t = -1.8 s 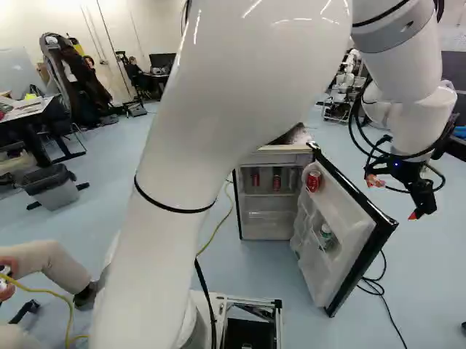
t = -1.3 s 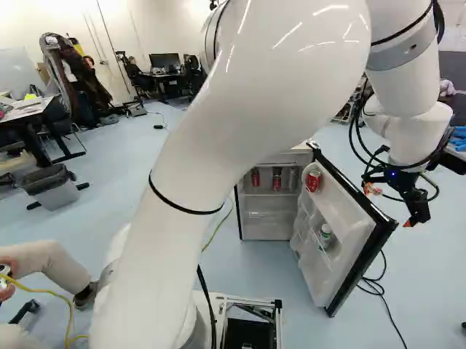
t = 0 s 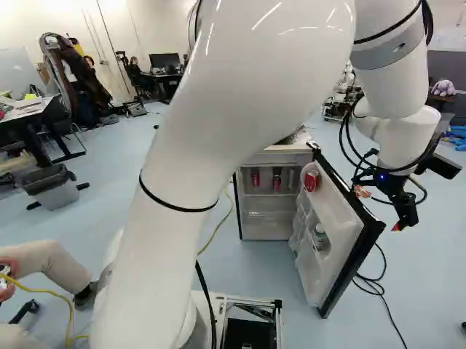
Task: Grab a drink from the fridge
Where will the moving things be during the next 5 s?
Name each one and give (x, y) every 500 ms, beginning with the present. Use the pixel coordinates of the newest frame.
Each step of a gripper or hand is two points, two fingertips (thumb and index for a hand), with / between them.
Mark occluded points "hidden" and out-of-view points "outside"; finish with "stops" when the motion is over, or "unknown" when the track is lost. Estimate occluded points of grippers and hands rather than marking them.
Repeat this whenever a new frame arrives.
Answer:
black mini fridge door: (333, 233) (325, 234) (316, 233) (307, 232) (299, 231) (291, 229) (285, 226) (282, 222) (280, 217) (279, 213) (277, 210)
robot gripper: (356, 196)/(392, 230) (349, 196)/(384, 230) (338, 196)/(374, 229) (328, 196)/(363, 228) (315, 196)/(350, 228) (303, 196)/(336, 227) (290, 197)/(321, 226) (277, 199)/(308, 225) (263, 199)/(293, 223) (251, 196)/(282, 217) (243, 192)/(274, 209)

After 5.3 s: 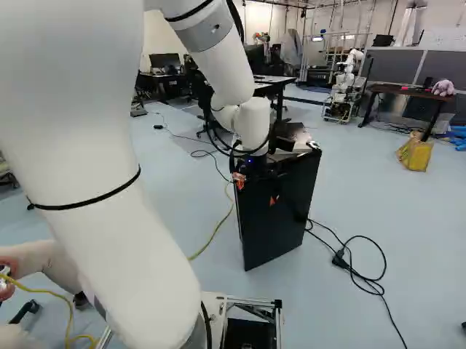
black mini fridge door: (277, 208) (275, 205) (275, 202) (274, 200) (274, 198) stops
robot gripper: (240, 189)/(271, 205) (237, 183)/(268, 196) (236, 178)/(266, 190) (234, 173)/(264, 183) (233, 169)/(262, 177) (234, 170)/(262, 179) (235, 172)/(263, 180) (237, 169)/(264, 177) (238, 167)/(265, 174) (237, 169)/(264, 176) (235, 170)/(263, 178)

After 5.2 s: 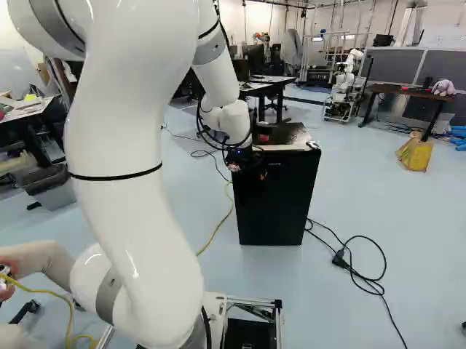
robot gripper: (234, 171)/(262, 179) (232, 168)/(261, 176) (233, 159)/(262, 166) (235, 149)/(264, 155) (238, 142)/(267, 146) (241, 135)/(270, 138) (244, 135)/(272, 137) (247, 134)/(275, 137) (249, 134)/(276, 136) (252, 132)/(278, 134) (253, 132)/(276, 133)

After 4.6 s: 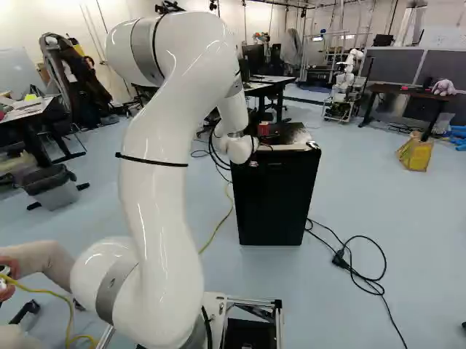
red soda can: (264, 132) (264, 132) (264, 132) (264, 127) (264, 122) (262, 121) (256, 122) (246, 126) (235, 134) (224, 145) (217, 155)
robot gripper: (252, 132)/(278, 134) (253, 132)/(275, 133) (257, 132)/(270, 133) (257, 127)/(270, 128) (257, 123)/(271, 124) (256, 122)/(269, 124) (249, 123)/(263, 125) (240, 128)/(254, 129) (228, 135)/(242, 137) (217, 146)/(233, 148) (210, 155)/(226, 157)
human hand: (4, 263)/(11, 276) (4, 263)/(11, 276) (4, 263)/(11, 276) (4, 263)/(11, 276) (4, 264)/(12, 277) (3, 270)/(9, 285) outside outside outside outside outside

